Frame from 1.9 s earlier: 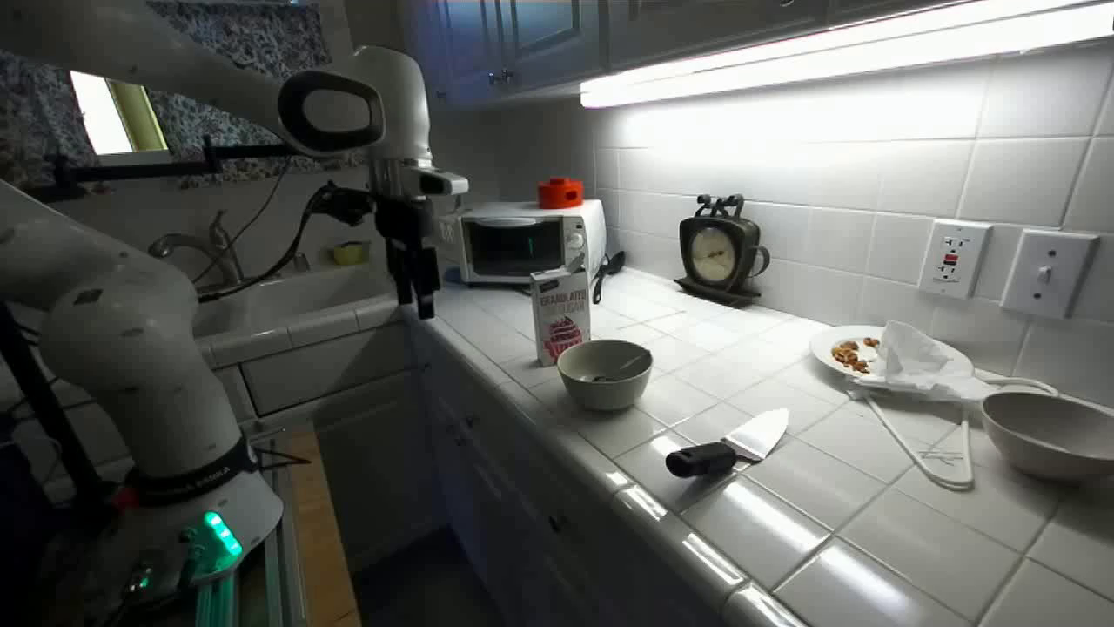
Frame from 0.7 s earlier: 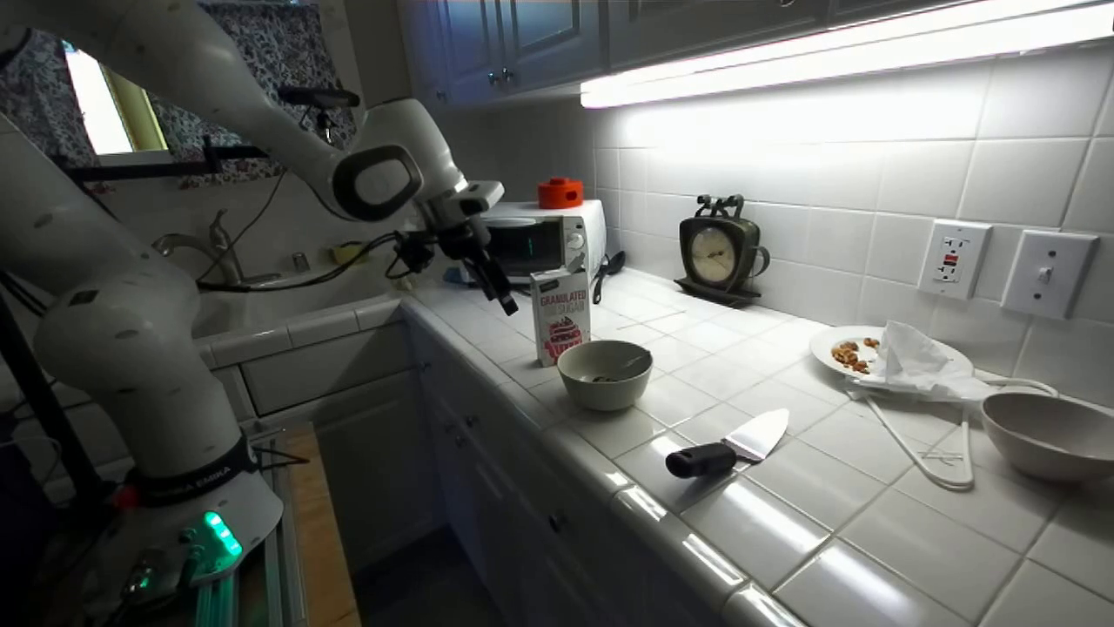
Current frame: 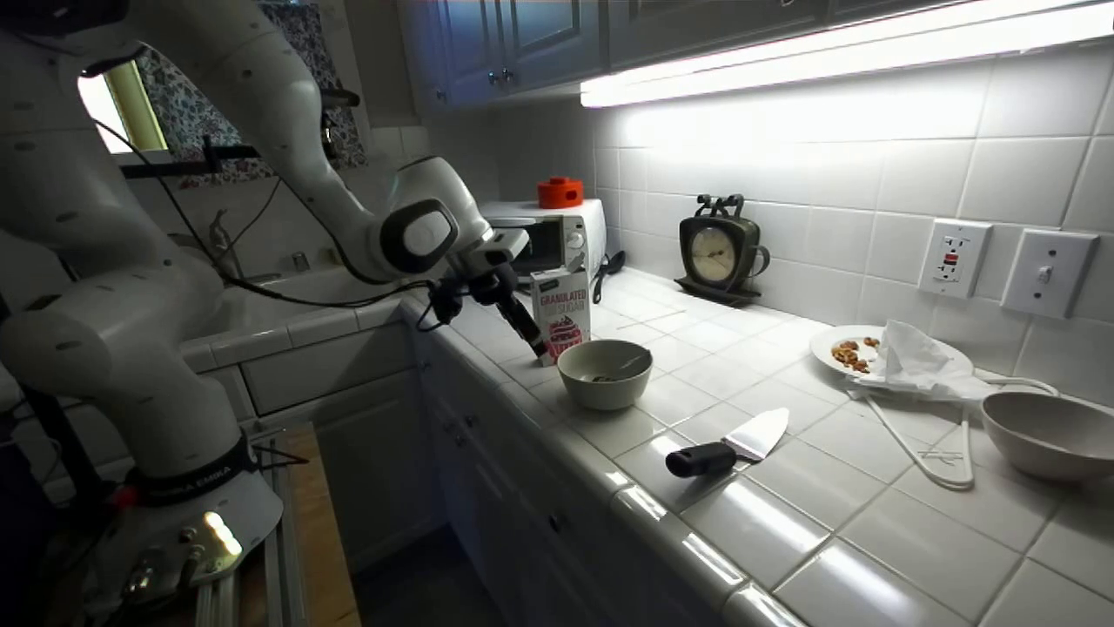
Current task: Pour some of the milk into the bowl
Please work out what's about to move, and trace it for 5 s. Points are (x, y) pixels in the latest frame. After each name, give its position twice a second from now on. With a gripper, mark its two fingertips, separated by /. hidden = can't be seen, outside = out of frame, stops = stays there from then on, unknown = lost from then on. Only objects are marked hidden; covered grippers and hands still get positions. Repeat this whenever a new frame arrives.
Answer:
white and pink carton: (560, 315) (560, 315) (561, 315) (563, 315) (565, 315) (567, 314) (564, 313) (554, 313) (531, 302) (524, 281) (525, 265)
gripper: (542, 352)/(527, 336) (546, 346)/(531, 331) (554, 343)/(542, 331) (553, 349)/(544, 338) (556, 350)/(547, 340) (558, 349)/(552, 342) (555, 349)/(550, 342) (536, 345)/(535, 338) (504, 335)/(509, 326) (496, 304)/(505, 295) (493, 282)/(504, 273)

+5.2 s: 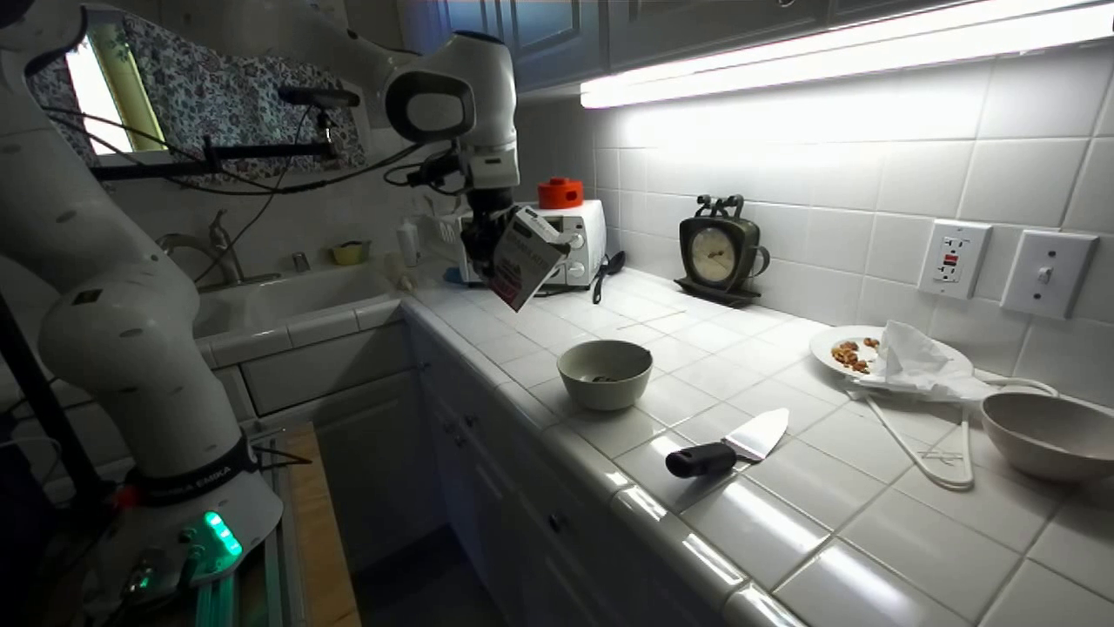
white and pink carton: (526, 260) (527, 255) (526, 260) (529, 266) (541, 266) (552, 270) stops
gripper: (491, 276)/(503, 266) (494, 270)/(508, 260) (493, 272)/(507, 262) (491, 280)/(507, 272) (501, 262)/(519, 256) (516, 263)/(534, 258) (518, 264)/(536, 260) (519, 258)/(538, 255) (522, 255)/(540, 252) (521, 249)/(539, 246) (519, 247)/(537, 243)

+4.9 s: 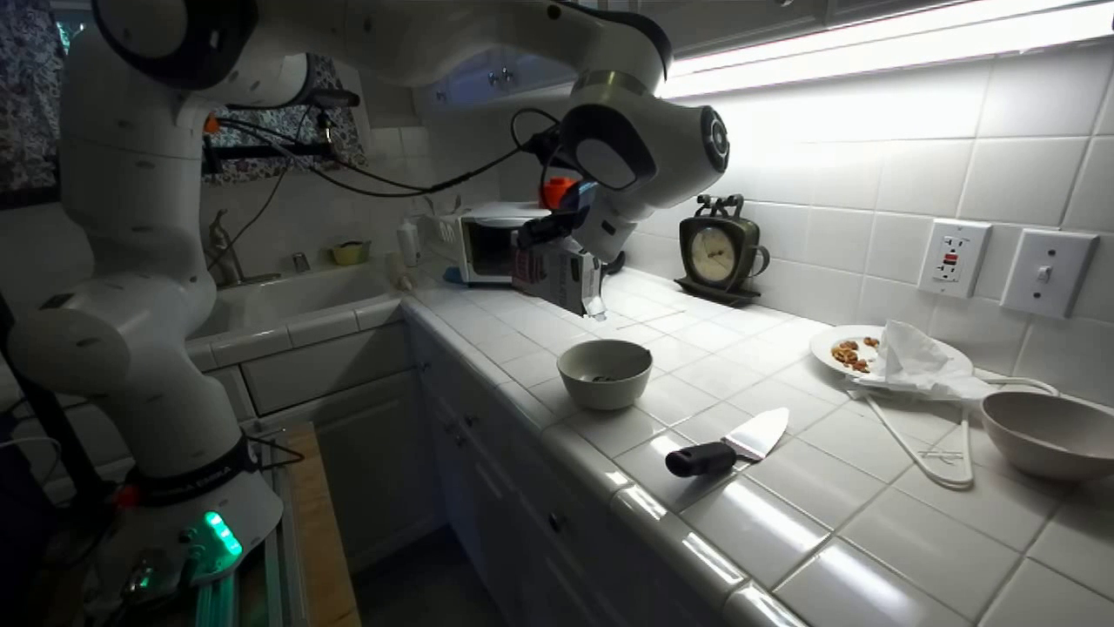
white and pink carton: (555, 273) (570, 282) (585, 290) (597, 298) (594, 303) (578, 294) (565, 287) (571, 293) (582, 287) (580, 272) (576, 269)
gripper: (520, 248)/(538, 245) (522, 245)/(540, 242) (545, 265)/(562, 261) (559, 288)/(576, 283) (558, 299)/(574, 294) (538, 296)/(554, 291) (522, 297)/(534, 291) (538, 323)/(543, 315) (558, 320)/(556, 311) (573, 308)/(564, 300) (565, 294)/(554, 288)

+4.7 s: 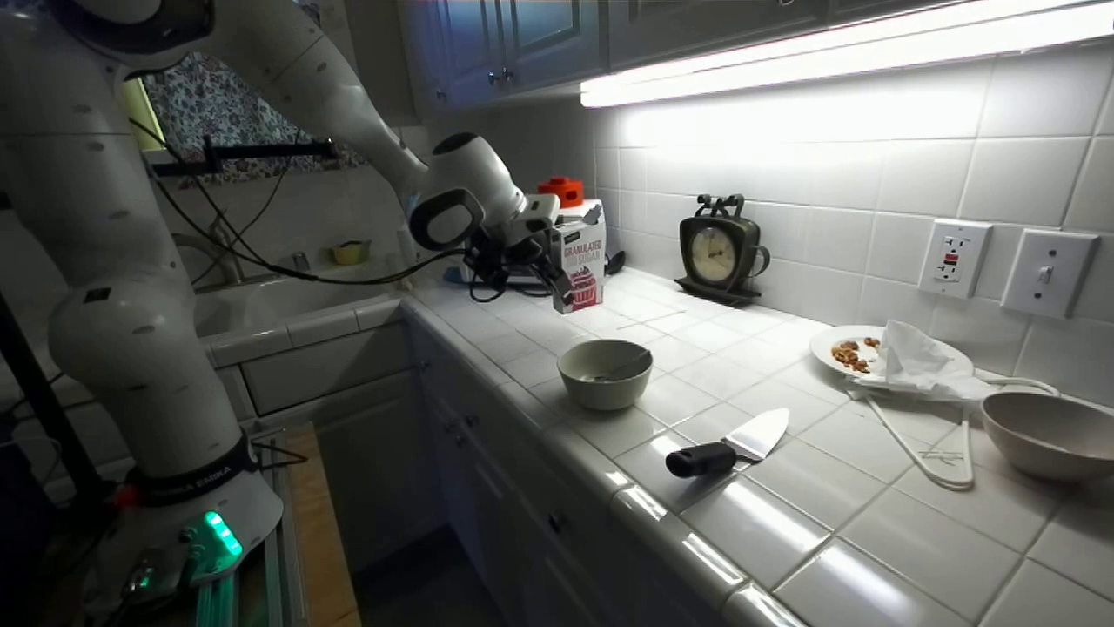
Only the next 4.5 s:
white and pink carton: (578, 266) (576, 271) (575, 277) (579, 284) (584, 289) stops
gripper: (570, 301)/(560, 294) (565, 295)/(555, 289) (568, 314)/(558, 307) (573, 316)/(562, 310) (579, 323)/(569, 316) (587, 323)/(568, 314) (600, 340)/(574, 330) (581, 345)/(556, 337) (564, 336)/(540, 328) (547, 308)/(525, 300)

